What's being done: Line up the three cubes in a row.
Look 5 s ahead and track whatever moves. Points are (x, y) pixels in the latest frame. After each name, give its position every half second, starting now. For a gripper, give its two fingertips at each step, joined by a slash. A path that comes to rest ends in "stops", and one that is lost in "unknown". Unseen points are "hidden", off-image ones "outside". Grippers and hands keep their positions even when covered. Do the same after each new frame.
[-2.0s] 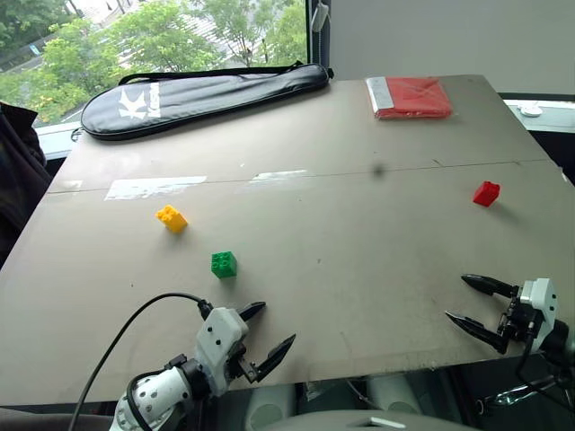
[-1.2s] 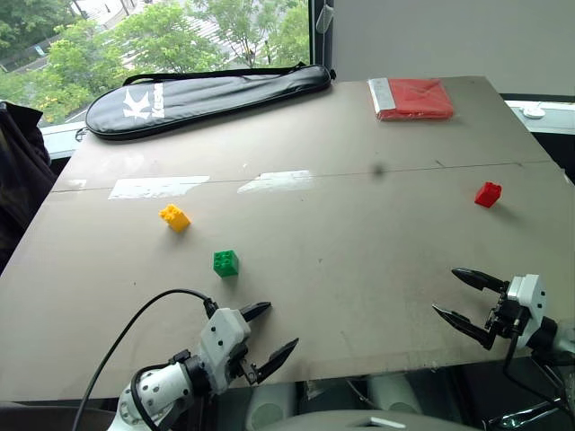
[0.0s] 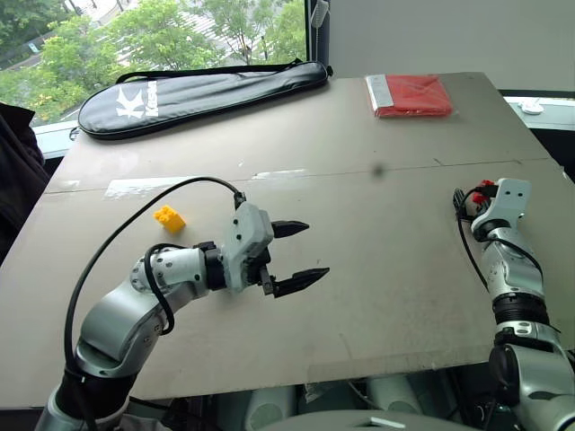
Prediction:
red toy cube: (485, 192) (469, 200) (416, 253) (404, 244) (394, 246) (394, 246) (394, 246) (396, 247) stops
green toy cube: hidden hidden (219, 264) (219, 264) (219, 264) (220, 263) (222, 262) (250, 259) (314, 255) (347, 255) (365, 251)
yellow toy cube: (169, 219) (169, 219) (167, 219) (167, 219) (167, 219) (168, 217) (169, 216) (173, 215) (179, 213) stops
left gripper: (310, 226)/(330, 268) (306, 236)/(325, 277) (299, 259)/(316, 302) (297, 262)/(314, 306) (293, 262)/(311, 305) (253, 262)/(282, 289) (214, 262)/(252, 274) (235, 256)/(268, 264) (309, 251)/(323, 265) (345, 244)/(352, 270) (364, 235)/(367, 273)
right gripper: (494, 184)/(458, 189) (477, 194)/(456, 195) (427, 244)/(402, 250) (413, 234)/(388, 240) (412, 235)/(376, 246) (408, 257)/(382, 284) (404, 279)/(388, 323) (406, 286)/(393, 334) (413, 285)/(398, 330) (424, 282)/(403, 323) (433, 280)/(407, 317)

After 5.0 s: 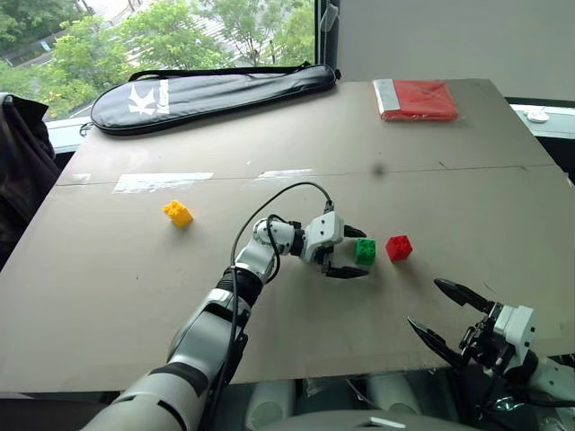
yellow toy cube: (179, 213) (166, 218) (173, 215) (176, 213) (176, 213) (232, 222) (320, 251) (329, 250) (324, 250) (321, 251) (320, 253)
left gripper: (367, 235)/(369, 273) (334, 237)/(340, 275) (208, 219)/(243, 236) (151, 211)/(195, 218) (162, 206)/(204, 211) (228, 221)/(252, 224) (332, 247)/(333, 264) (341, 247)/(341, 264) (338, 239)/(335, 271) (333, 240)/(331, 276) (332, 243)/(330, 281)
right gripper: (433, 280)/(407, 317) (428, 279)/(404, 319) (415, 266)/(395, 309) (410, 264)/(391, 308) (407, 265)/(389, 309) (411, 268)/(391, 312) (420, 272)/(400, 314) (420, 274)/(399, 314) (420, 272)/(398, 313) stops

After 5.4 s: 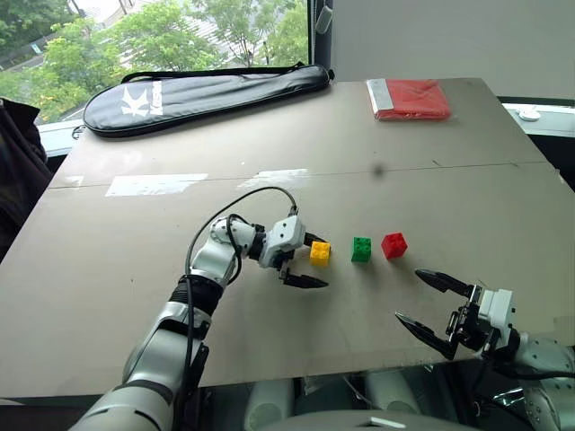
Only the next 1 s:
left gripper: (331, 245)/(329, 285) (298, 258)/(306, 294) (266, 275)/(287, 309)
right gripper: (414, 271)/(394, 313) (421, 273)/(402, 313) (437, 277)/(419, 315)

